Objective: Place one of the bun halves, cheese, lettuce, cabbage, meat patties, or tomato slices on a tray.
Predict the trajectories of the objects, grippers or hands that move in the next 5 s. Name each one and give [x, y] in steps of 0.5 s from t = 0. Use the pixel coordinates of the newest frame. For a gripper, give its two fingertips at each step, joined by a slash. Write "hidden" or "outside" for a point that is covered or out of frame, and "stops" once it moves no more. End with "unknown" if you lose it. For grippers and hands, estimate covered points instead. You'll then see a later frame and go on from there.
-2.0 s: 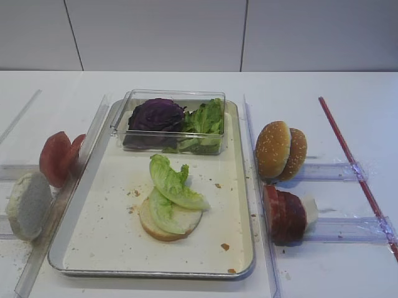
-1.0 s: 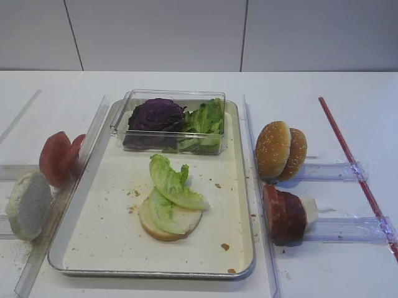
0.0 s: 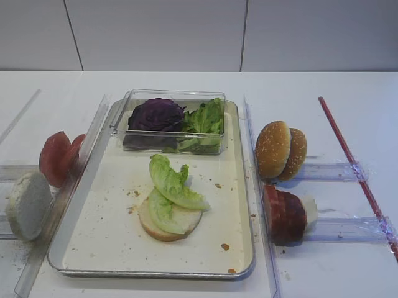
red tomato slice: [72, 156] [72, 156] [72, 156] [72, 156] [72, 156] [71, 157] [68, 157] [67, 141] [70, 121] [87, 147] [135, 173]
robot's left gripper: outside outside [43, 126]/[75, 131] [65, 128]/[94, 136] [69, 150]/[95, 160] [69, 151]/[85, 158] [74, 153]/[77, 154] [71, 134]/[75, 135] [71, 106]/[76, 106] [83, 152]/[87, 152] [139, 183]/[143, 183]

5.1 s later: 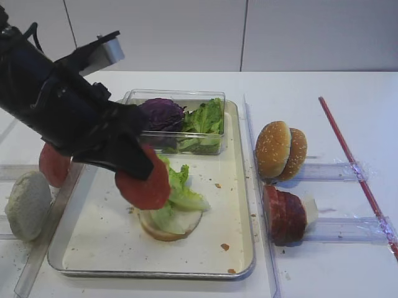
red tomato slice: [142, 177] [158, 179] [166, 192] [171, 192] [170, 192] [170, 196] stops
robot's left gripper: [145, 176]/[148, 176] [163, 176]/[165, 175] [169, 183]/[171, 182] [171, 186]/[173, 184] [168, 189]/[172, 185] [164, 193]/[176, 183] [161, 191]/[174, 180] [144, 186]/[160, 177] [128, 151]/[145, 143] [64, 121]/[84, 120] [2, 114]/[25, 114]

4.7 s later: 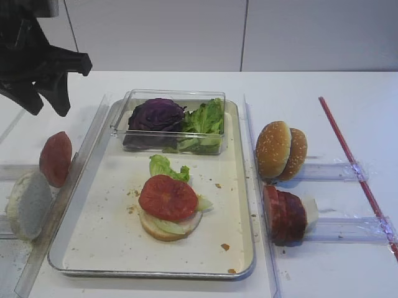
robot's left gripper: [43, 110]/[64, 111] outside outside outside stops

